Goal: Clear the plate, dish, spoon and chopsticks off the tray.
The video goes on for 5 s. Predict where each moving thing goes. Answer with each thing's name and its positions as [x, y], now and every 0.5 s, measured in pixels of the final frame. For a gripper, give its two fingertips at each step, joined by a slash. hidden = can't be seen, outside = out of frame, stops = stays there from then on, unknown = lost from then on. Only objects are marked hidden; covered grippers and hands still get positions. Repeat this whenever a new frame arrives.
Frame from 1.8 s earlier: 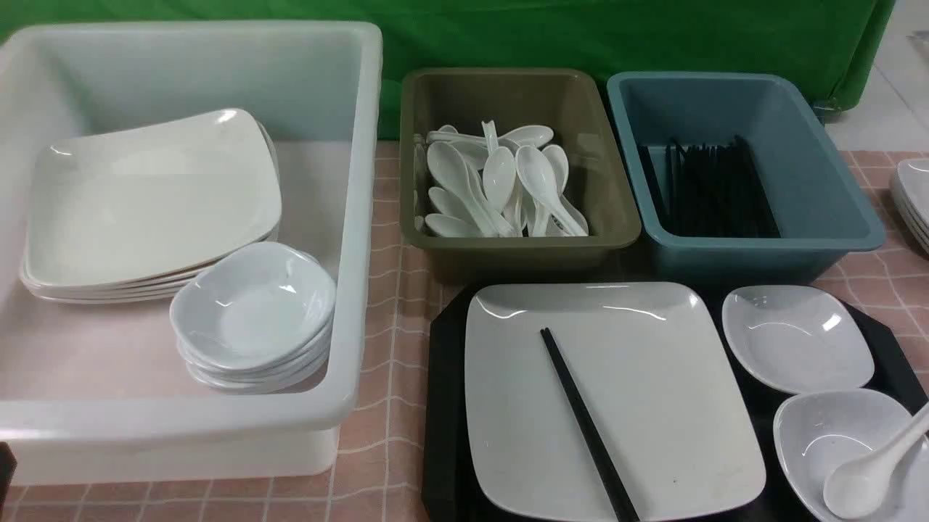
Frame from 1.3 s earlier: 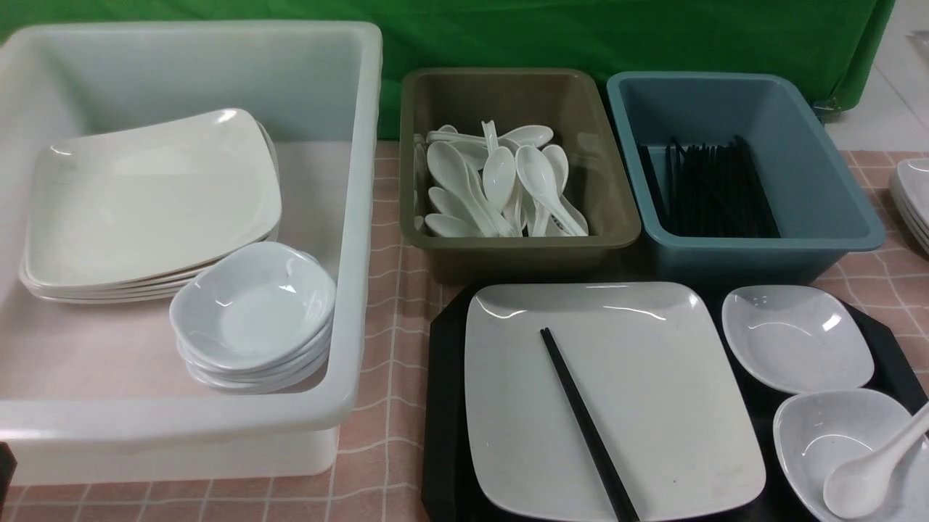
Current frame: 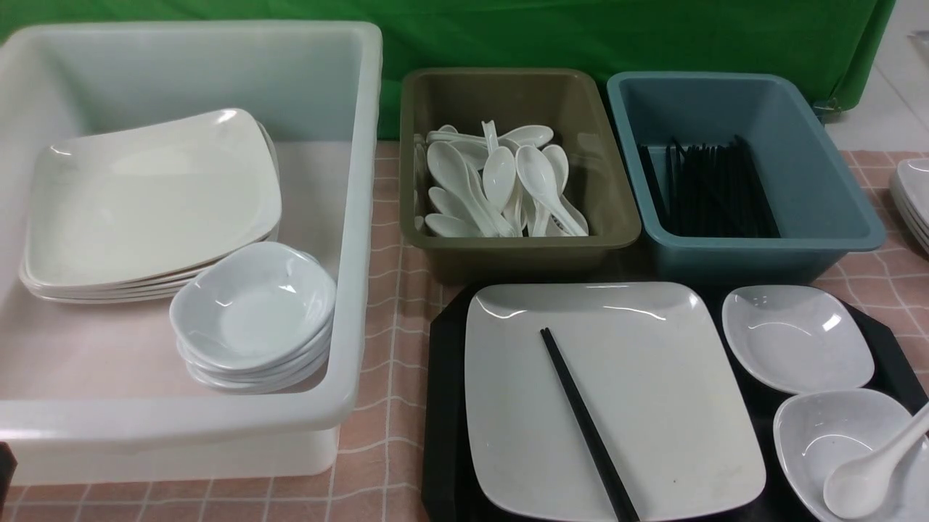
white soup spoon: [877, 467] [877, 467] [877, 467] [879, 464] [888, 471] [894, 364] [797, 297] [674, 249] [552, 200] [527, 190] [527, 190]
robot's right gripper: outside outside outside [912, 378]/outside [918, 380]/outside outside outside [558, 45]/[599, 56] [708, 239]/[712, 237] [611, 433]/[661, 404] [597, 464]/[628, 446]

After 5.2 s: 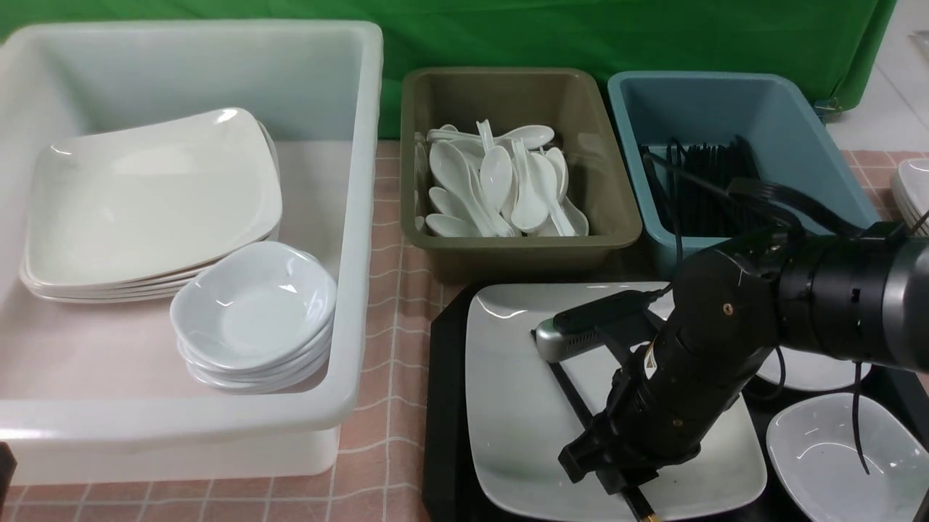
black chopsticks: [597, 436] [617, 328] [691, 142] [722, 95] [701, 175] [697, 191] stops
small white dish: [852, 463] [852, 463] [852, 463] [852, 463] [852, 463] [852, 463] [852, 463] [859, 456] [800, 387] [417, 162] [206, 255]
robot's right gripper: [601, 462]/[622, 449] [622, 413]/[639, 401] [694, 46]/[715, 41] [692, 120]/[724, 118] [848, 156]/[853, 155] [845, 505]/[869, 491] [770, 499]/[804, 454] [786, 511]/[803, 482] [859, 408]/[865, 400] [423, 196]/[427, 185] [240, 293]/[240, 284]

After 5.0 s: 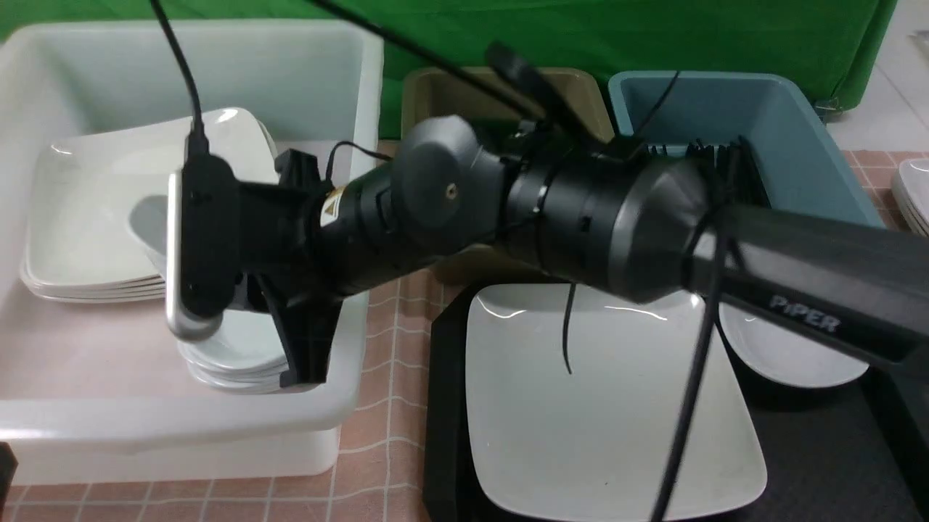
small white dish: [206, 255] [250, 294] [250, 302] stops
small white dish: [793, 332] [793, 332] [793, 332] [793, 332] [793, 332] [795, 331] [794, 302] [734, 167] [506, 225] [278, 283] [245, 296]
robot's right gripper: [240, 293]/[240, 284] [250, 320]/[251, 276] [300, 258]/[313, 213] [839, 175]/[842, 171] [790, 388]/[818, 349] [781, 394]/[794, 356] [794, 357]/[798, 347] [696, 191]/[702, 181] [258, 234]/[261, 224] [243, 315]/[253, 280] [259, 263]/[278, 211]

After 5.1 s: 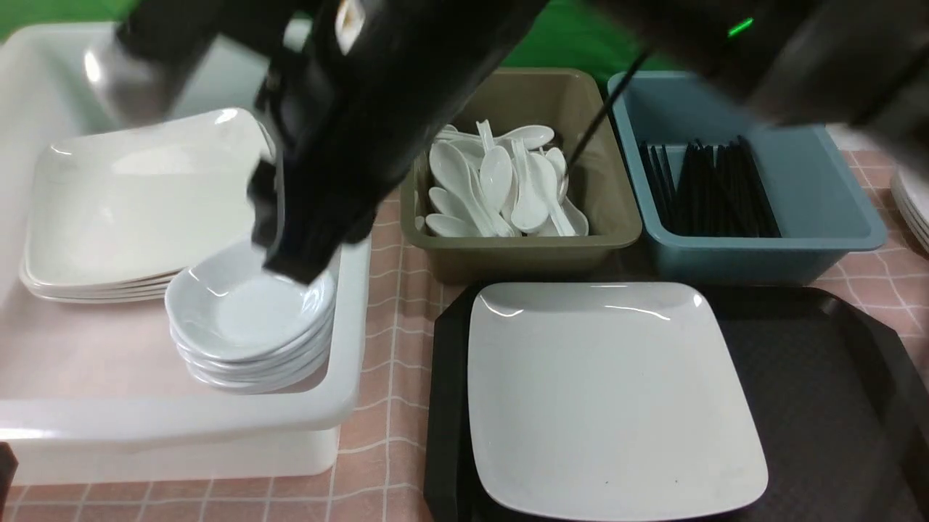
large white square plate: [614, 402] [614, 402] [614, 402] [614, 402] [614, 402] [614, 402] [614, 402] [621, 400] [633, 398] [645, 395] [650, 394]
robot's left gripper: outside outside outside [3, 424]/[4, 421] outside [379, 389]/[383, 387] outside outside [529, 509]/[583, 505] [564, 467]/[623, 464] [515, 463]/[568, 461]
robot's right gripper: [278, 210]/[297, 167] outside outside outside outside outside stops

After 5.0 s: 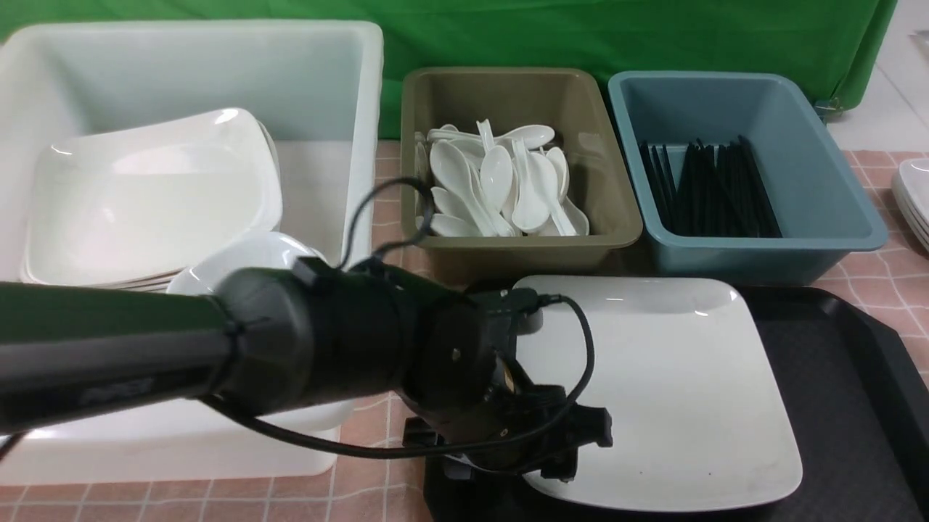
large white square plate: [650, 394] [674, 395] [697, 397] [703, 397] [714, 400] [610, 312] [505, 224] [401, 136] [113, 87] [128, 170] [140, 177]
robot's left gripper: [515, 463]/[568, 461] [549, 439]/[595, 427] [566, 453]/[603, 443] [571, 466]/[604, 456] [585, 470]/[595, 467] [591, 468]/[596, 467] [529, 335]/[532, 334] [222, 118]/[225, 115] outside outside outside/[7, 205]
robot's right gripper: outside/[928, 518] outside/[928, 518] outside/[926, 515] outside/[925, 514] outside/[924, 514] outside/[924, 514] [908, 521]/[923, 510] [907, 520]/[923, 508] [904, 516]/[921, 504] [900, 510]/[918, 498] [899, 508]/[917, 496]

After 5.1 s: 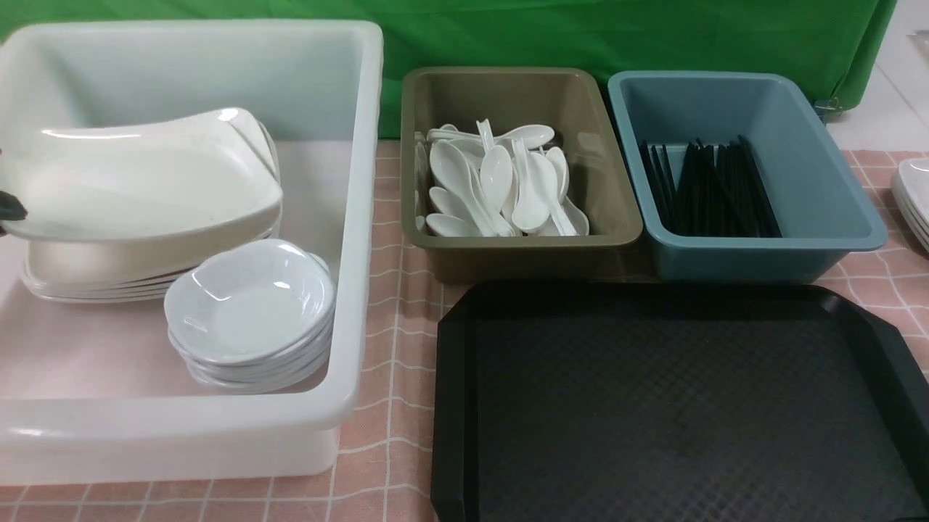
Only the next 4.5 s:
large white square plate: [142, 178] [153, 193] stops
robot's left gripper: outside/[14, 203] outside/[5, 140] [210, 179]/[210, 179] [295, 191]/[295, 190] [295, 198]/[296, 198] [289, 206]/[289, 206] [286, 214]/[287, 214] [317, 261]/[318, 261] [354, 368]/[354, 368] [253, 320]/[254, 321]
robot's right gripper: [899, 508]/[917, 496] outside outside outside outside outside outside outside outside outside

